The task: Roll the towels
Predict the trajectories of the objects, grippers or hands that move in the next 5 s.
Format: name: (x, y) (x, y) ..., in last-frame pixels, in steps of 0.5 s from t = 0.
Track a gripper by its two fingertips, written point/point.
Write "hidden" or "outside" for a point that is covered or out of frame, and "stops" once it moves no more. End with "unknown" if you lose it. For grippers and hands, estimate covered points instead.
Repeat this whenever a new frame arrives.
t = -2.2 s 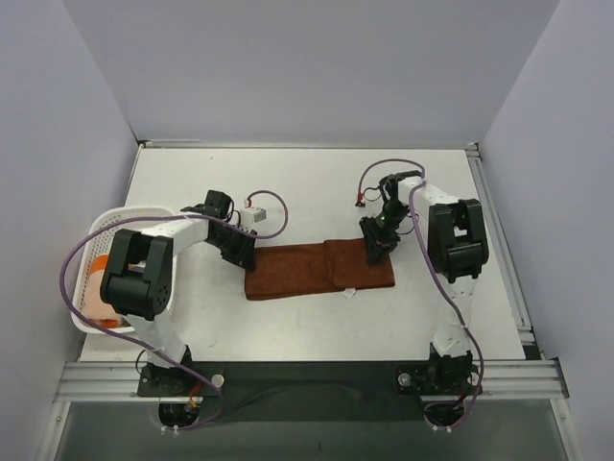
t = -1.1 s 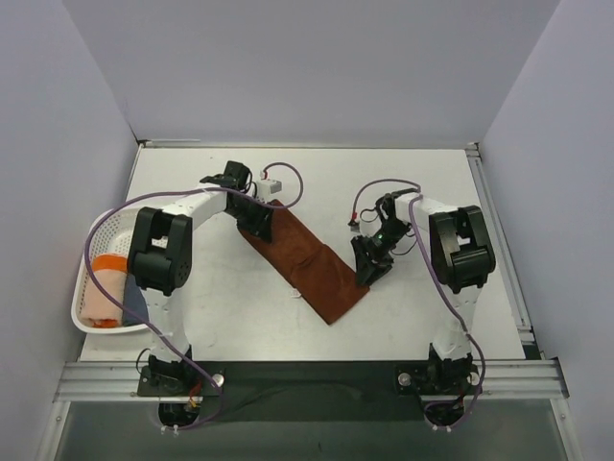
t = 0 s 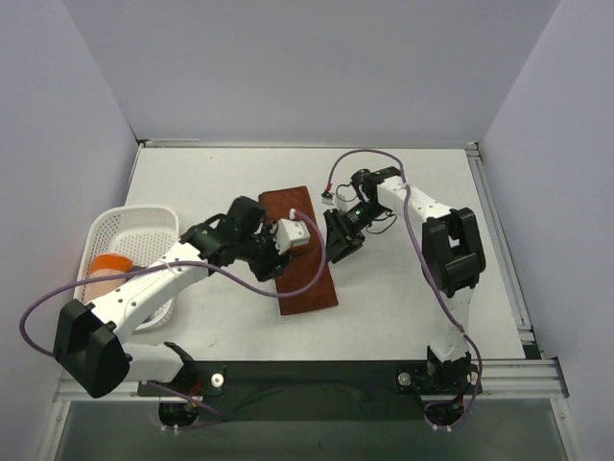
brown towel: (297, 251) (297, 252) (296, 258) (293, 266) (296, 266) (295, 263) (295, 259) (295, 257) (299, 251) (304, 244) (304, 244)
robot's left gripper: (276, 256)/(282, 273) (302, 295)/(303, 311) (309, 307)/(308, 317) (312, 329)/(312, 329) (309, 301)/(309, 301) (294, 272)/(294, 272) (291, 263)/(293, 269) (294, 271)/(297, 274) (287, 273)/(289, 273) (275, 255)/(282, 258) (287, 274)/(290, 299)
robot's right gripper: (325, 261)/(331, 262) (312, 281)/(316, 282) (312, 282)/(316, 282) (312, 282)/(317, 282) (328, 242)/(337, 244) (328, 248)/(336, 251) (323, 261)/(329, 263) (309, 276)/(315, 277) (305, 283)/(311, 287) (316, 265)/(322, 268) (306, 278)/(312, 280)

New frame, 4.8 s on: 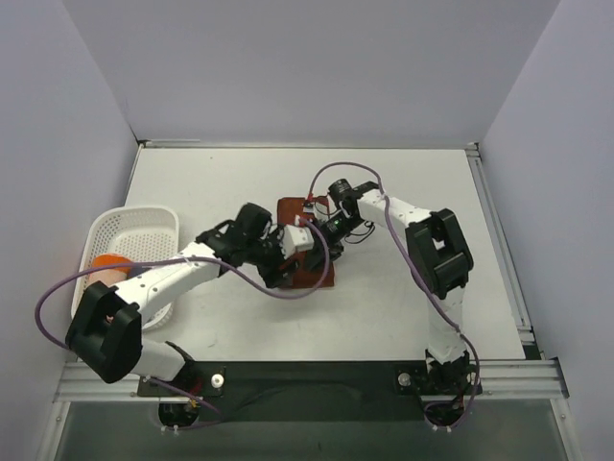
brown towel: (304, 244) (304, 244) (304, 244) (304, 247) (300, 250) (300, 251) (298, 253) (296, 256) (296, 263) stops
robot's left gripper: (284, 260)/(291, 281) (298, 270)/(296, 296) (302, 274)/(299, 288) (300, 284)/(299, 288) (299, 285)/(300, 287) (299, 287)/(300, 288) (299, 289)/(299, 290) (291, 291)/(292, 291) (252, 251)/(256, 252) (223, 221)/(232, 230) (279, 277)/(277, 300)
robot's right gripper: (305, 269)/(311, 270) (305, 279)/(311, 281) (306, 278)/(311, 280) (333, 237)/(340, 244) (357, 256)/(367, 251) (326, 297)/(330, 277) (311, 297)/(311, 276) (306, 293)/(306, 289) (306, 301)/(306, 298) (303, 301)/(304, 300) (302, 298)/(303, 298)

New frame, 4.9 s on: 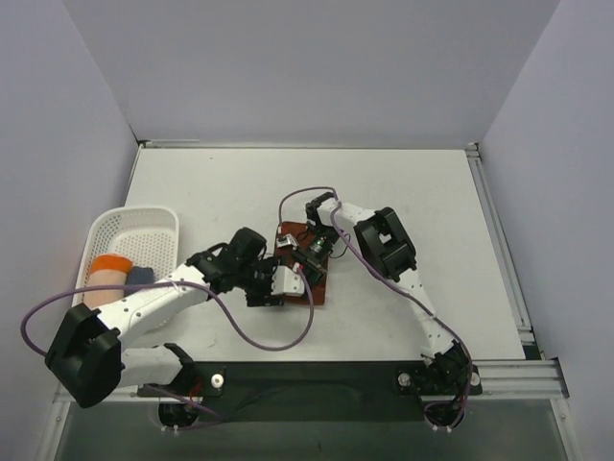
brown towel: (300, 264) (300, 264) (300, 263) (300, 263) (297, 269) (295, 273) (293, 274) (291, 276) (290, 279) (293, 287) (294, 288)
robot's left gripper: (278, 276)/(276, 300) (294, 284)/(288, 303) (296, 292)/(294, 300) (296, 291)/(295, 297) (297, 298)/(297, 300) (295, 302)/(295, 304) (294, 303)/(295, 304) (275, 280)/(277, 283) (214, 212)/(220, 216) (248, 263)/(253, 290) (286, 290)/(281, 317)
robot's right gripper: (302, 298)/(303, 298) (302, 297)/(303, 297) (308, 282)/(315, 282) (362, 229)/(372, 222) (363, 286)/(369, 274) (317, 312)/(317, 290) (306, 306)/(305, 295) (298, 305)/(298, 297) (296, 308)/(296, 302) (295, 313)/(297, 313) (294, 311)/(297, 312)

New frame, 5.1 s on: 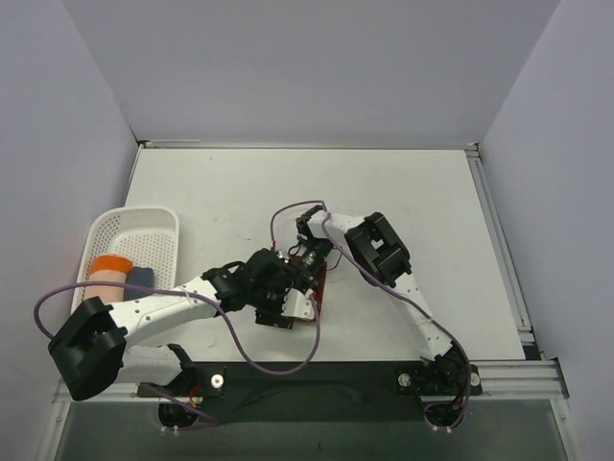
brown towel: (295, 288) (298, 282) (299, 279) (298, 280) (294, 285) (292, 288) (287, 289) (286, 295) (287, 301) stops
robot's left gripper: (289, 291)/(284, 317) (291, 298)/(290, 309) (296, 297)/(296, 304) (295, 291)/(296, 294) (292, 297)/(293, 298) (290, 300)/(292, 301) (274, 279)/(279, 282) (208, 203)/(218, 219) (273, 277)/(270, 306) (291, 309)/(289, 317) (294, 305)/(294, 309)
robot's right gripper: (294, 311)/(297, 312) (297, 302)/(301, 303) (345, 241)/(352, 240) (351, 282)/(356, 273) (319, 304)/(322, 278) (306, 306)/(307, 290) (301, 304)/(301, 299) (299, 306)/(299, 304) (299, 314)/(301, 314) (301, 313)/(302, 312) (334, 254)/(342, 248)

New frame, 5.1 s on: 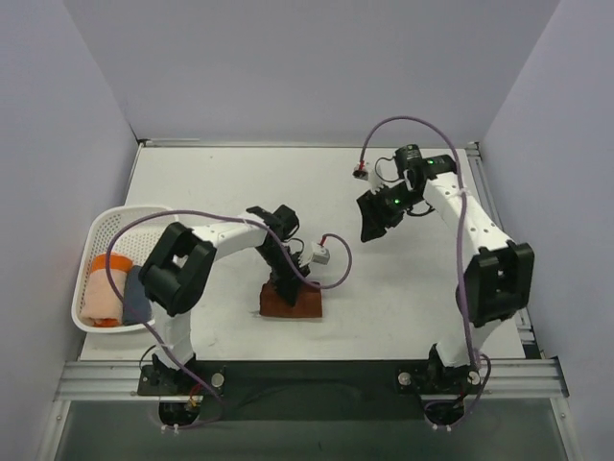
brown towel: (291, 301) (292, 298) (292, 298) (290, 298) (286, 299) (285, 295) (286, 295) (291, 291) (292, 284) (293, 279) (293, 278)
robot's left gripper: (294, 301)/(295, 305) (294, 298)/(296, 300) (294, 298)/(296, 299) (290, 294)/(294, 296) (253, 236)/(259, 243) (245, 236)/(252, 263) (288, 277)/(282, 307) (295, 292)/(293, 303) (301, 280)/(301, 290) (300, 274)/(302, 284) (300, 272)/(303, 285)
robot's right gripper: (361, 241)/(370, 232) (340, 301)/(341, 283) (310, 308)/(309, 289) (307, 304)/(306, 299) (302, 306)/(303, 302) (302, 299)/(303, 299) (301, 299)/(303, 299) (304, 290)/(308, 291) (329, 259)/(336, 262) (321, 269)/(326, 270) (317, 279)/(319, 280)

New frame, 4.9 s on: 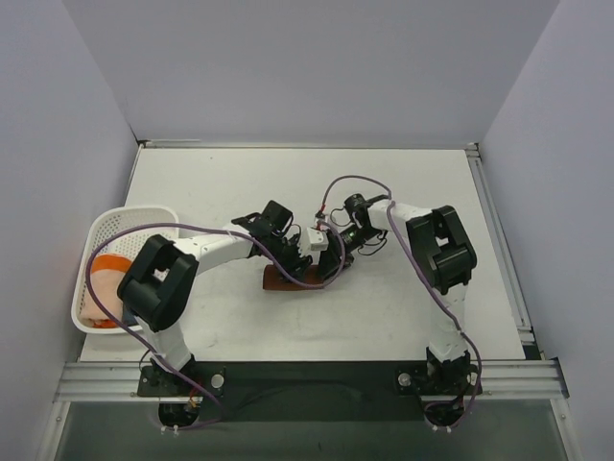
brown towel: (294, 278) (291, 283) (274, 277) (213, 244) (126, 264) (142, 279) (150, 281) (154, 280) (154, 281) (157, 285) (157, 286)
robot's left gripper: (301, 273)/(303, 284) (293, 276)/(296, 299) (293, 280)/(295, 293) (226, 244)/(235, 251) (130, 265)/(142, 262) (145, 279)/(155, 274) (154, 288)/(165, 281) (156, 284)/(169, 280) (154, 287)/(169, 282) (146, 281)/(164, 276) (147, 290)/(158, 288)
robot's right gripper: (316, 279)/(320, 279) (314, 280)/(316, 280) (315, 275)/(318, 276) (339, 247)/(351, 255) (344, 248)/(356, 256) stops

